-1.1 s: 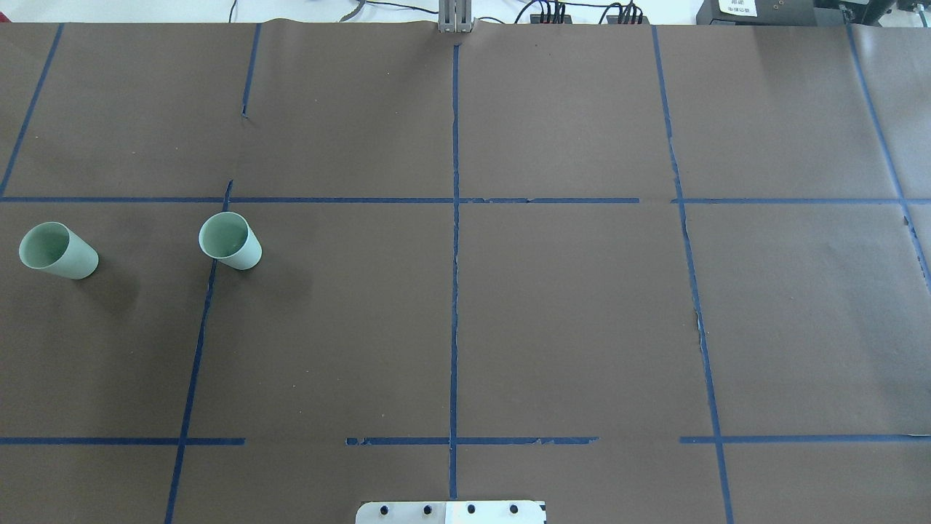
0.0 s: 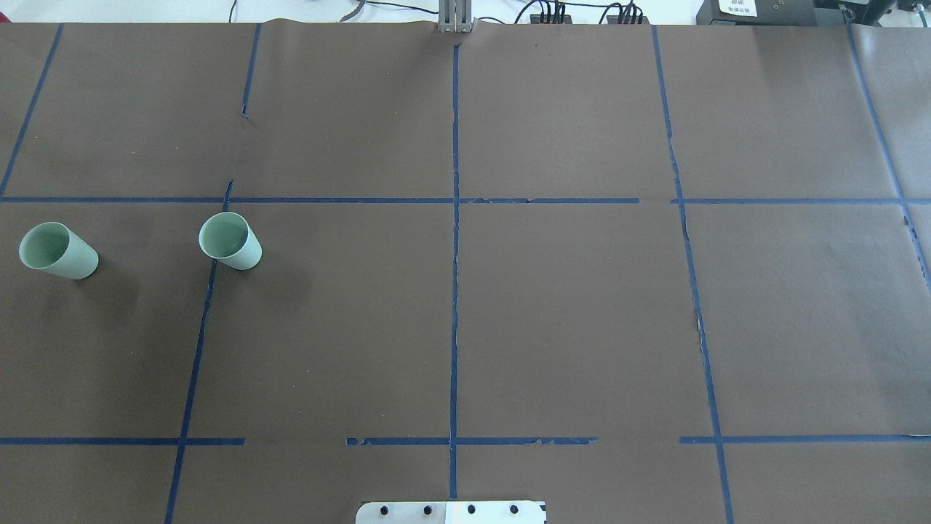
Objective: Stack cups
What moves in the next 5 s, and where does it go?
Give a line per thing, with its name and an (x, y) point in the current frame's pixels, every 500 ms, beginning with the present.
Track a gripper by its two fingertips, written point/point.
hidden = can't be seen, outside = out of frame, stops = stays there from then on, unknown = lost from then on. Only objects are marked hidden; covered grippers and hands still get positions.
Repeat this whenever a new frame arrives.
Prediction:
light green cup: (58, 250) (58, 250) (58, 250) (58, 250) (58, 250) (61, 250) (73, 242) (114, 204) (176, 163) (201, 188) (199, 212)
robot's left gripper: outside outside outside/(30, 214) outside/(41, 234) (8, 243)/(44, 244) (30, 250)/(38, 250) (48, 242)/(50, 242) (84, 203)/(85, 203) (152, 169)/(154, 169) (176, 194)/(178, 194) (173, 221)/(174, 220)

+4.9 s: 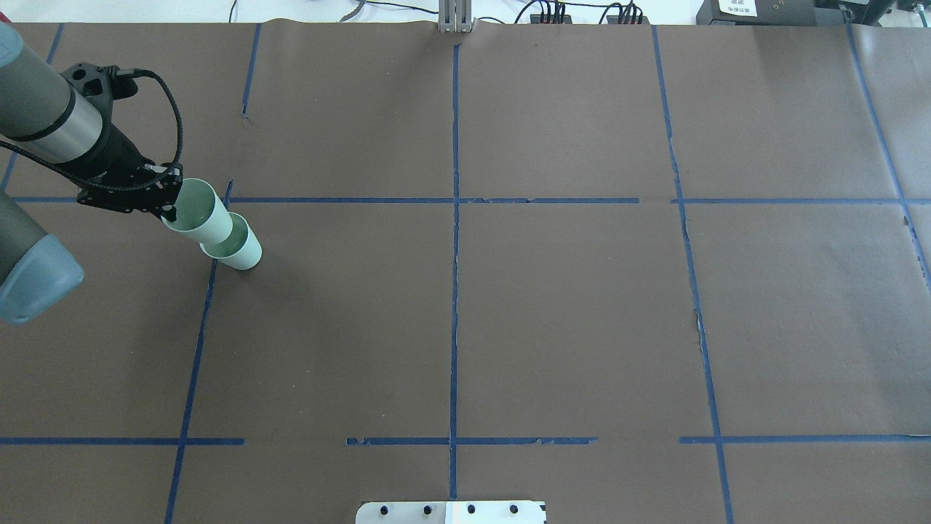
light green cup: (196, 211) (207, 215) (210, 215) (214, 220) (225, 235) stops
robot's left gripper: (171, 216)/(173, 216) (182, 221)/(184, 220) (182, 221)/(184, 221) (184, 222)/(186, 221) (182, 223)/(187, 222) (156, 223)/(208, 216) (90, 172)/(150, 171) outside outside outside outside

